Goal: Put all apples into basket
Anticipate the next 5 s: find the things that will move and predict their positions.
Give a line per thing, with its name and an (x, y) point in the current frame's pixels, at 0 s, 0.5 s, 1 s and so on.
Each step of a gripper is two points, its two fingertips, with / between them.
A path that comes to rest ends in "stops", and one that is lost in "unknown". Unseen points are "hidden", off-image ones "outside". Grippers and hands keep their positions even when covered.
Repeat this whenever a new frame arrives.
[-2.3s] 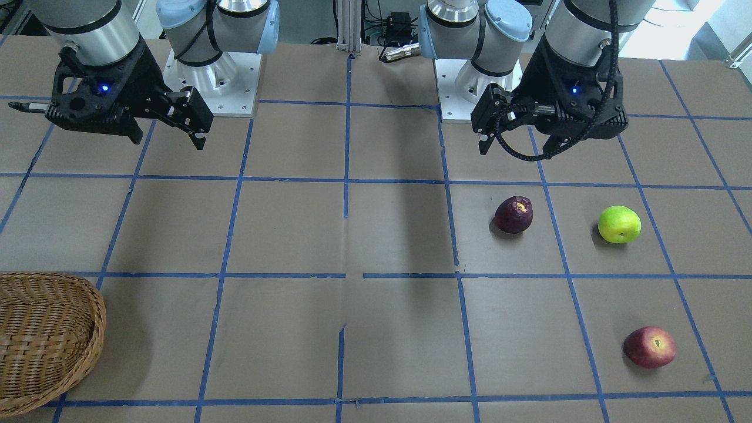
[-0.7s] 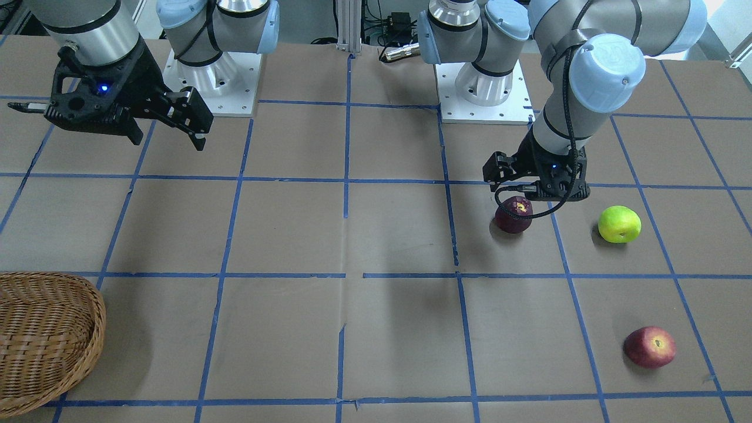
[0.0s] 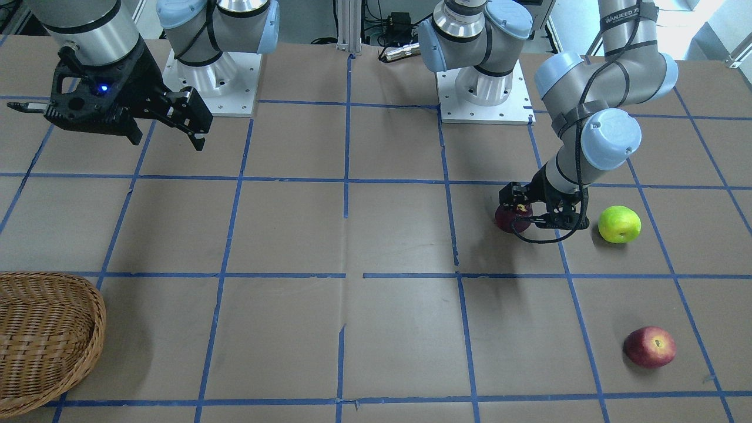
dark purple apple: (513, 215) (513, 215) (503, 219) (468, 234) (427, 248) (386, 263) (348, 276) stops
robot's left gripper: (544, 209)/(506, 207) (535, 210)/(500, 209) (531, 214)/(503, 215) (474, 221)/(446, 231) (390, 242)/(364, 258) (360, 259)/(334, 277) (386, 248)/(348, 268) (505, 234)/(459, 241) (621, 212)/(576, 208) (654, 211)/(614, 202) (637, 218)/(599, 208)
robot's right gripper: (200, 147)/(143, 142) (200, 147)/(142, 141) (202, 147)/(145, 141) (201, 146)/(144, 140) (201, 146)/(143, 140) (200, 149)/(144, 143) (200, 152)/(144, 145) (213, 177)/(160, 169) (271, 217)/(222, 204) (320, 238)/(275, 223) (350, 253)/(308, 238)

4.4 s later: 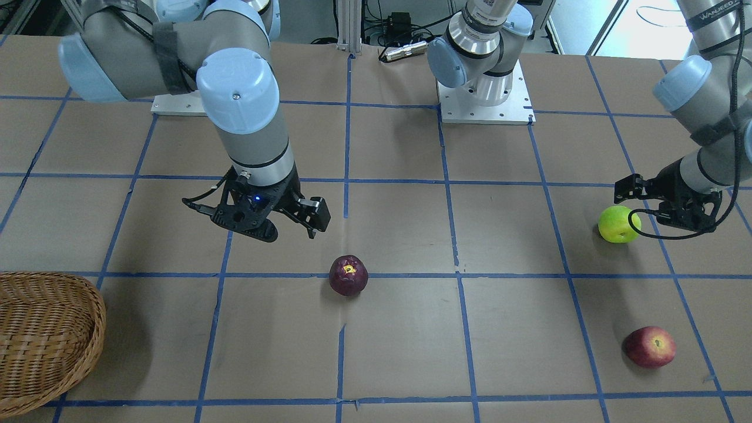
dark purple apple: (348, 276) (348, 277) (349, 277) (349, 277) (350, 279) (298, 281) (186, 284) (73, 286) (2, 288) hidden hidden
green apple: (619, 224) (618, 228) (616, 232) (615, 236) (558, 240) (499, 245) (443, 251) (387, 257) (351, 261) stops
robot's left gripper: (655, 209)/(614, 201) (639, 215)/(602, 205) (634, 226)/(599, 217) (630, 231)/(595, 225) (575, 228)/(540, 230) (514, 230)/(481, 238) (457, 239)/(426, 252) (379, 242)/(347, 256) (363, 244)/(328, 261) (368, 246)/(330, 264) (459, 242)/(415, 252)
robot's right gripper: (310, 233)/(264, 218) (345, 251)/(302, 235) (364, 261)/(323, 247) (367, 269)/(328, 255) (368, 275)/(333, 264) (370, 275)/(335, 264) (280, 266)/(242, 248) (100, 270)/(59, 253) outside outside outside

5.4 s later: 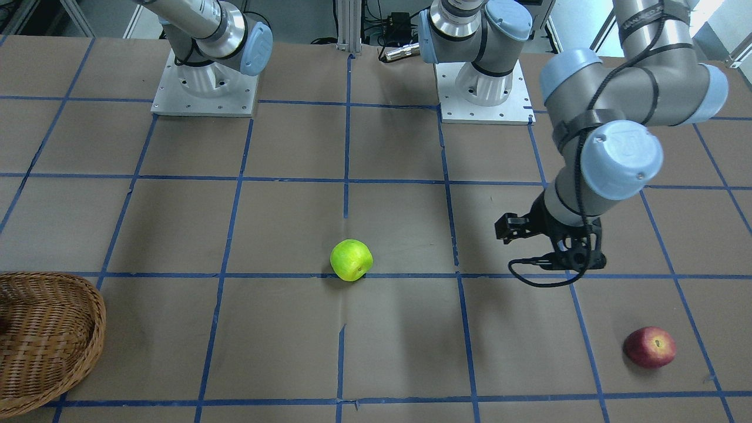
green apple: (351, 260) (351, 260) (351, 260) (351, 260) (351, 260) (351, 260) (351, 260) (348, 261) (309, 262) (218, 267) (139, 285)
red apple: (649, 348) (649, 348) (649, 348) (650, 348) (652, 347) (629, 336) (606, 325) (551, 313) (462, 297) (389, 282) (371, 281)
robot's left gripper: (552, 238)/(507, 240) (648, 260)/(602, 255) (672, 309)/(624, 299) (685, 346)/(636, 335) (676, 346)/(631, 337) (675, 347)/(639, 340) (645, 330)/(609, 326) (563, 302)/(528, 304) (477, 287)/(443, 295) (392, 269)/(360, 280) (358, 266)/(322, 279)
robot's right gripper: outside (116, 281)/(61, 278) (257, 272)/(208, 257) (320, 272)/(280, 251) (347, 275)/(314, 252) (353, 273)/(321, 251) (359, 271)/(327, 249) (360, 272)/(330, 252) (337, 274)/(311, 257) (212, 277)/(183, 259) (70, 288)/(33, 276)

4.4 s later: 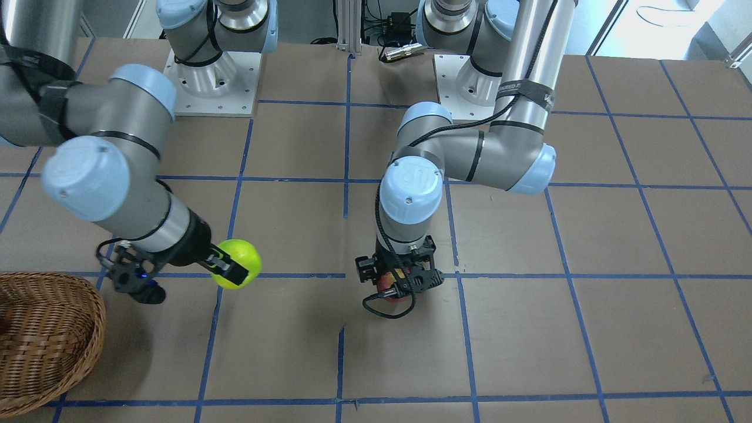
green apple: (236, 263) (158, 281) (79, 299) (14, 316) (16, 328) stops
red apple: (394, 282) (375, 281) (357, 280) (342, 280) stops
robot's left gripper: (410, 271)/(378, 281) (358, 269)/(327, 280) (359, 259)/(317, 271) (391, 211)/(339, 215) (460, 170)/(402, 170) (499, 166)/(440, 162) (539, 164)/(479, 157) (556, 164)/(496, 159) stops
robot's right gripper: (248, 277)/(220, 258) (97, 282)/(62, 269) (24, 307)/outside (18, 328)/outside (22, 333)/outside (17, 335)/outside (101, 313)/(46, 301) (249, 294)/(199, 284) (327, 298)/(281, 290) (355, 296)/(312, 290) (362, 286)/(321, 280)

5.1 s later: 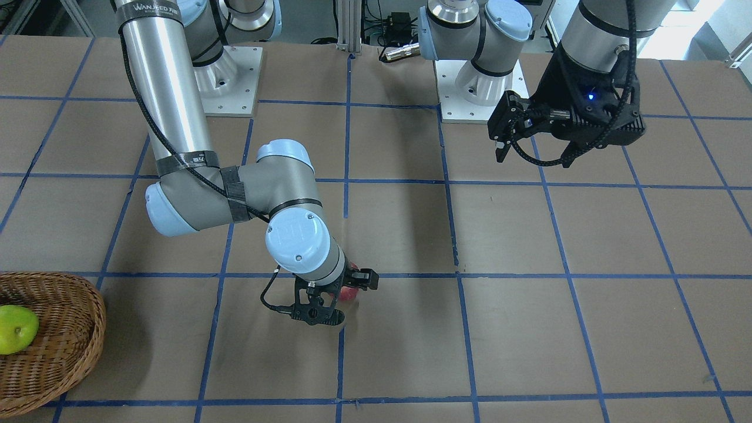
red apple: (342, 281) (304, 279) (266, 278) (136, 283) (64, 297) (49, 317) (49, 325) (56, 327) stops
robot's left gripper: (559, 164)/(500, 159) (560, 164)/(500, 159) (557, 166)/(498, 160) (558, 166)/(499, 160) (555, 167)/(497, 160) (558, 162)/(499, 156) (556, 144)/(500, 145) stops
robot's right gripper: (363, 285)/(322, 279) (360, 282)/(326, 277) (310, 283)/(273, 274) (156, 284)/(113, 274) (63, 303)/(16, 299) (63, 321)/(18, 318) (73, 327)/(31, 323) (71, 321)/(18, 317) (70, 277)/(12, 273) (139, 199)/(77, 193) (184, 157)/(126, 152)

